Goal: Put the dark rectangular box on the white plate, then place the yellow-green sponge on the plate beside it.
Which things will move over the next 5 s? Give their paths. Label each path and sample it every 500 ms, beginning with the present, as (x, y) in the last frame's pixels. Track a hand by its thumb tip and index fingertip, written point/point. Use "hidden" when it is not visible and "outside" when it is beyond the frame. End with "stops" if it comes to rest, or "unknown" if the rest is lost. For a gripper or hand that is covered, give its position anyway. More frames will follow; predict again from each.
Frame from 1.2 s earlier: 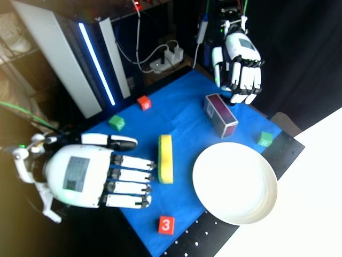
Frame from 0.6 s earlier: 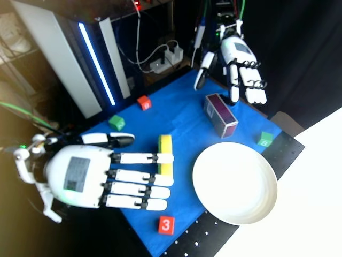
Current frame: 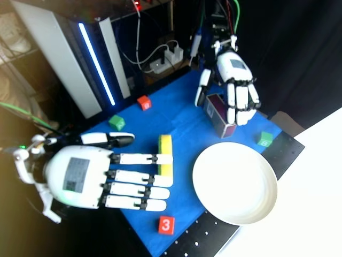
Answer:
dark purple rectangular box: (221, 116) (222, 115) (224, 114) (226, 113) (227, 108) (230, 101) (242, 108) (256, 129) (263, 143) (261, 159) (259, 175)
left robot hand: (134, 139)/(172, 159) (135, 139)/(172, 159) (135, 140)/(172, 159) (136, 140)/(173, 160) (137, 140)/(172, 162) (137, 141)/(172, 163) (138, 143)/(173, 164) (146, 141)/(182, 158) (155, 137)/(191, 149) (153, 139)/(190, 152) (151, 141)/(188, 155)
right robot hand: (197, 105)/(231, 123) (203, 108)/(231, 124) (208, 110)/(231, 126) (213, 112)/(230, 127) (214, 111)/(224, 123) (216, 106)/(222, 114) (225, 117)/(229, 123) (235, 144)/(242, 154) (236, 145)/(255, 156) (226, 125)/(264, 138) (216, 106)/(273, 120)

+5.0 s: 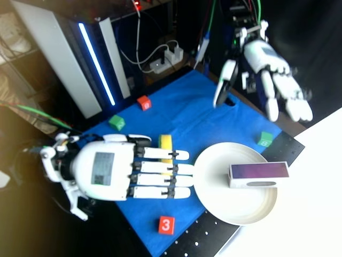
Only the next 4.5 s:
yellow-green sponge: (166, 159) (166, 159) (166, 159) (174, 158) (194, 156) (216, 160) (215, 175) stops
left robot hand: (151, 141)/(188, 155) (148, 145)/(187, 152) (160, 146)/(191, 149) (164, 150)/(189, 153) (181, 150)/(204, 153) (202, 149)/(238, 152) (199, 151)/(258, 157) (182, 143)/(248, 144) (134, 125)/(178, 126) (102, 118)/(107, 134)
right robot hand: (216, 106)/(273, 120) (209, 84)/(257, 84) (205, 80)/(247, 80) (203, 79)/(246, 81) (203, 79)/(245, 82) (203, 80)/(244, 83) (201, 80)/(243, 85) (201, 77)/(243, 80) (197, 65)/(242, 57) (192, 53)/(242, 44)

